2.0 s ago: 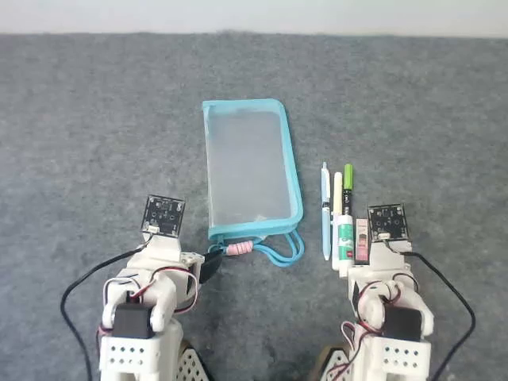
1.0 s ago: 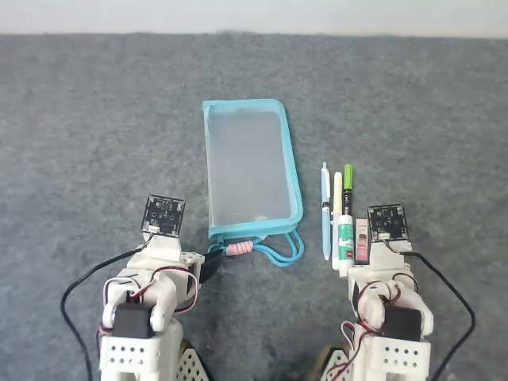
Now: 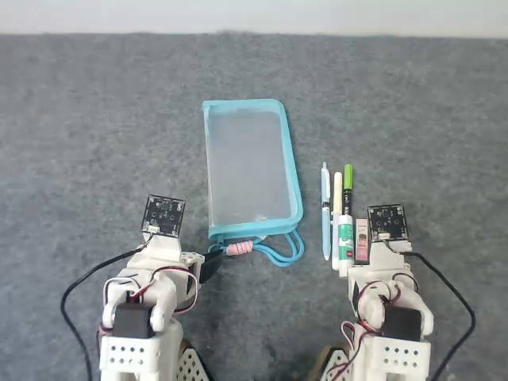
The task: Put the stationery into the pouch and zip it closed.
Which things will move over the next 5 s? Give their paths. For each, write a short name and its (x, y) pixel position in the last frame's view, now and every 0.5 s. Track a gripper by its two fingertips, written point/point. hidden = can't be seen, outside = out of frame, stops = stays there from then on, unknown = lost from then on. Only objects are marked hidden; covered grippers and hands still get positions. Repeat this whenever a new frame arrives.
left gripper: (168, 237)/(223, 250) (168, 237)/(223, 250) (168, 237)/(223, 250) (168, 237)/(223, 250) (168, 237)/(223, 250) (168, 237)/(223, 250) (168, 237)/(223, 250) (168, 237)/(223, 250) (168, 237)/(223, 250) (168, 237)/(223, 250) (154, 228)/(208, 235)

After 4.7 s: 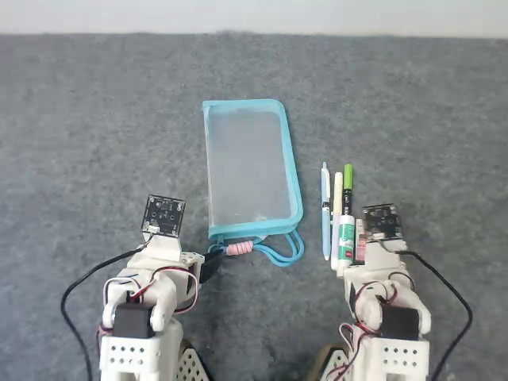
blue mesh zipper pouch: (251, 168) (251, 168) (251, 168) (251, 168) (251, 168) (250, 168) (250, 167) (250, 167) (250, 166) (251, 163) (258, 150)
left gripper: (168, 237)/(223, 250) (141, 220)/(195, 223) (113, 207)/(168, 203) (84, 201)/(143, 196) (55, 196)/(118, 189) (49, 194)/(113, 187) stops
right gripper: (376, 241)/(367, 242) (376, 229)/(367, 232) (356, 225)/(347, 231) (306, 231)/(296, 246) (256, 238)/(246, 261) (244, 240)/(238, 261) (241, 242)/(240, 258) (241, 242)/(240, 254) (240, 241)/(238, 252) (243, 236)/(240, 246) (263, 217)/(258, 225)

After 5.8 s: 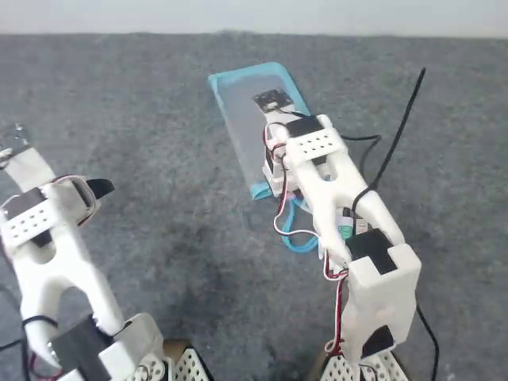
blue mesh zipper pouch: (269, 129) (269, 129) (269, 129) (269, 129) (269, 129) (269, 129) (277, 120) (279, 137) (278, 147) stops
left gripper: (49, 194)/(113, 187) (49, 194)/(113, 187) (49, 194)/(113, 187) (49, 194)/(113, 187) (50, 194)/(115, 187) (50, 194)/(115, 187) (91, 186)/(155, 194) (136, 155)/(207, 168) (178, 164)/(244, 183) (187, 167)/(252, 188) (189, 170)/(255, 192)
right gripper: (296, 186)/(286, 190) (297, 192)/(280, 194) (295, 198)/(273, 207) (288, 202)/(265, 214) (282, 203)/(271, 209) (302, 195)/(292, 200) (308, 181)/(297, 186) (305, 193)/(295, 198) (302, 199)/(292, 204) (302, 199)/(291, 205) (298, 197)/(287, 203)

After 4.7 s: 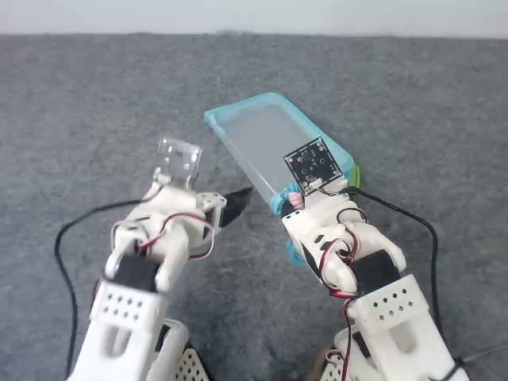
blue mesh zipper pouch: (278, 148) (276, 148) (274, 149) (271, 149) (268, 147) (266, 145) (266, 146) (268, 150) (268, 151) (266, 149) (263, 146)
left gripper: (187, 167)/(253, 187) (190, 173)/(256, 195) (192, 179)/(258, 203) (194, 186)/(260, 210) (188, 179)/(254, 199) (182, 172)/(247, 189) (181, 173)/(247, 190) (183, 181)/(251, 199) (184, 183)/(253, 203) (182, 180)/(249, 199) (180, 176)/(245, 196)
right gripper: (302, 199)/(291, 205) (295, 195)/(285, 201) (288, 191)/(278, 197) (281, 187)/(271, 194) (282, 194)/(273, 202) (284, 202)/(275, 210) (283, 203)/(274, 210) (281, 197)/(272, 205) (279, 195)/(270, 203) (279, 197)/(270, 206) (278, 200)/(269, 208)

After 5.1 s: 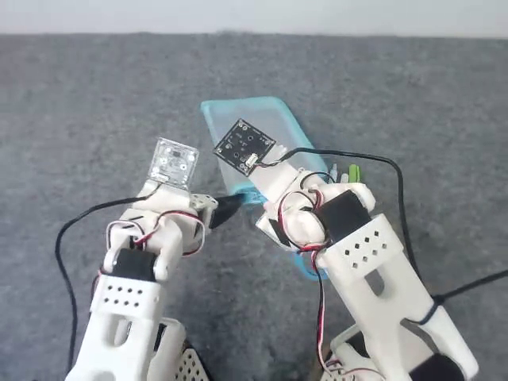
blue mesh zipper pouch: (263, 145) (300, 166) (310, 169) (307, 178) (324, 209) (302, 187) (259, 162) (230, 147) (230, 147) (240, 150) (244, 154)
green and black marker: (348, 213) (348, 213) (348, 213) (349, 217) (352, 225) (352, 225) hidden hidden (352, 225) stops
left gripper: (179, 175)/(245, 195) (173, 174)/(236, 190) (178, 175)/(240, 193) (182, 176)/(240, 196) (198, 182)/(233, 190) (205, 183)/(217, 187) (179, 176)/(189, 178) (163, 171)/(171, 172) (172, 172)/(180, 174) (194, 177)/(202, 180) (203, 185)/(211, 188)
right gripper: (278, 200)/(269, 209) (300, 220)/(292, 229) (298, 222)/(291, 231) (268, 225)/(263, 235) (257, 229)/(253, 240) (273, 219)/(268, 229) (294, 205)/(287, 213) (309, 194)/(301, 201) (319, 180)/(311, 187) (333, 155)/(324, 160) (335, 133)/(326, 138)

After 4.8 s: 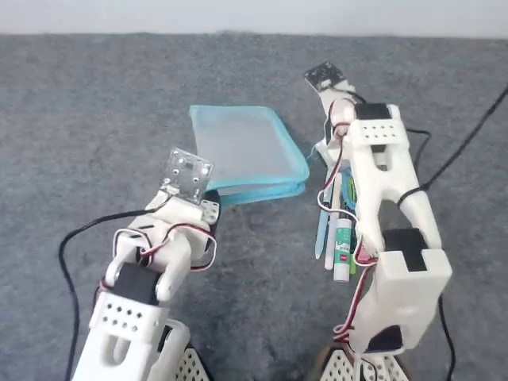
blue mesh zipper pouch: (246, 153) (248, 157) (271, 168) (263, 176) (246, 163) (235, 155) stops
small pink box: (362, 240) (362, 240) hidden hidden hidden (363, 241) (364, 241) (364, 244) (366, 243) (376, 227) (379, 221)
left gripper: (202, 183)/(210, 187) (206, 188)/(214, 191) (214, 196)/(221, 200) (203, 186)/(211, 189) (182, 176)/(190, 179) (169, 171)/(177, 172) stops
right gripper: (339, 141)/(330, 145) (332, 122)/(324, 127) (338, 110)/(329, 114) (340, 133)/(331, 138) (352, 154)/(337, 160) (364, 182)/(344, 187) (376, 224)/(350, 223) (375, 237)/(354, 236) (373, 239)/(358, 238) (382, 222)/(369, 222) (385, 219)/(371, 219)

